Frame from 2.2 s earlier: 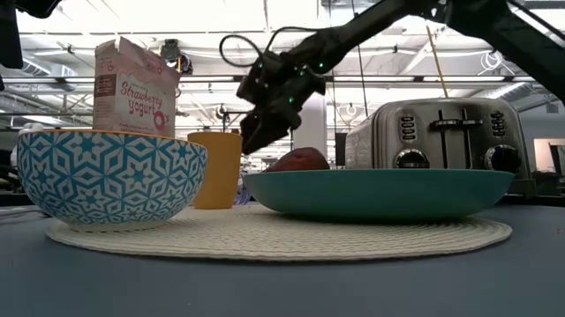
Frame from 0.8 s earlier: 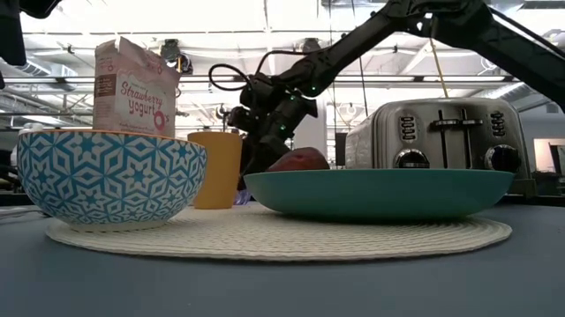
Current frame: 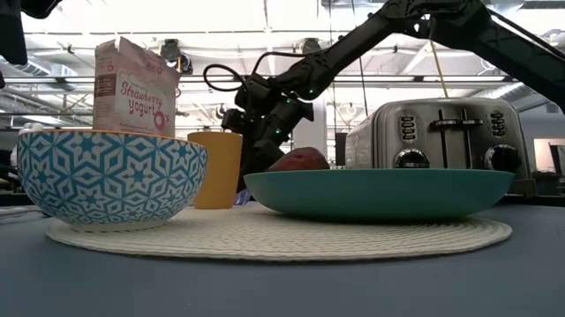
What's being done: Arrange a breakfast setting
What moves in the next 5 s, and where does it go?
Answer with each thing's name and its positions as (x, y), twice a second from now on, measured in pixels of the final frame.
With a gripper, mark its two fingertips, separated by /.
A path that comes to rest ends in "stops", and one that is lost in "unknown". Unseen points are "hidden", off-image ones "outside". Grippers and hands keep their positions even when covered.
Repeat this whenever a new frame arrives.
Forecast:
clear drinking glass: (214, 186) (213, 180) (213, 173) (214, 156) stops
robot's left gripper: (2, 87)/(25, 64) (32, 84)/(53, 61) (58, 70)/(79, 46) (117, 56)/(133, 34) (126, 66)/(142, 52) (133, 83)/(150, 73) (133, 129)/(150, 120) (151, 146)/(167, 138) (165, 145)/(180, 138) (183, 138)/(196, 130) (188, 134)/(192, 132)
robot's right gripper: (231, 185)/(222, 180) (231, 185)/(223, 180) (231, 170)/(225, 167) (233, 149)/(231, 148) stops

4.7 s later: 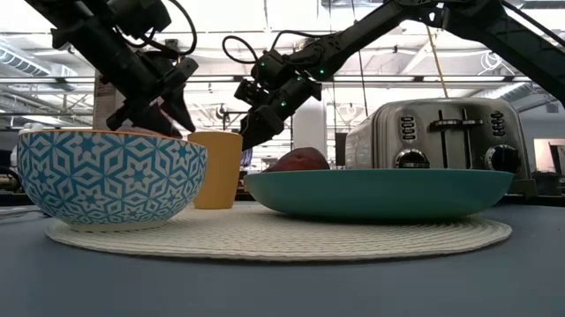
clear drinking glass: (213, 152) (213, 153) (206, 158) (208, 119) (233, 114) (244, 132) (250, 152) (256, 164) (261, 164) (264, 164) (267, 164)
robot's left gripper: (183, 138)/(195, 130) (193, 130)/(196, 128) (195, 128)/(197, 127) (207, 91)/(209, 90) (234, 82)/(236, 81) (260, 115)/(261, 115) (261, 128)/(262, 128) (265, 141)/(267, 141) (271, 130)/(277, 128) (266, 126)/(274, 124) (269, 91)/(277, 86)
robot's right gripper: (232, 144)/(230, 143) (233, 146)/(230, 145) (242, 147)/(243, 145) (275, 94)/(270, 98) (291, 37)/(279, 53) (323, 34)/(307, 54) (343, 38)/(329, 57) (350, 36)/(336, 56) stops

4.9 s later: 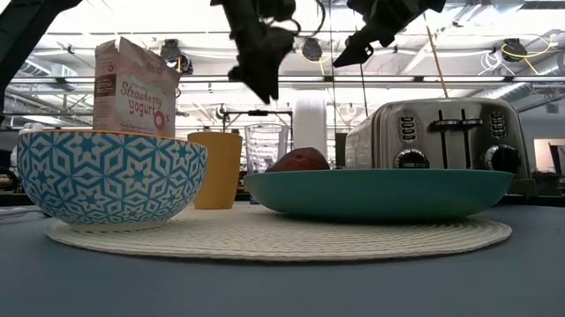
robot's left gripper: (266, 105)/(274, 101) (264, 39)/(271, 32) outside (158, 31)/(156, 21) (146, 75)/(141, 65) (147, 82)/(139, 72) (144, 90)/(135, 79) stops
robot's right gripper: (350, 37)/(336, 56) (352, 37)/(338, 58) (375, 15)/(359, 39) (405, 13)/(394, 38) outside/(405, 17) outside/(404, 14) outside/(406, 10) outside/(413, 26) (431, 21)/(416, 56) (442, 21)/(419, 59) (444, 48)/(420, 86)

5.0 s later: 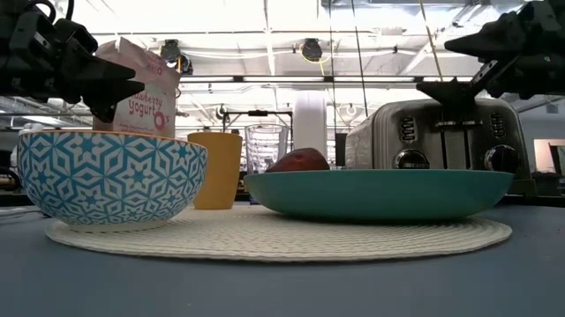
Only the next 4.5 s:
robot's right gripper: (444, 48)/(420, 86) (446, 61)/(424, 98) (455, 96)/(429, 119) stops

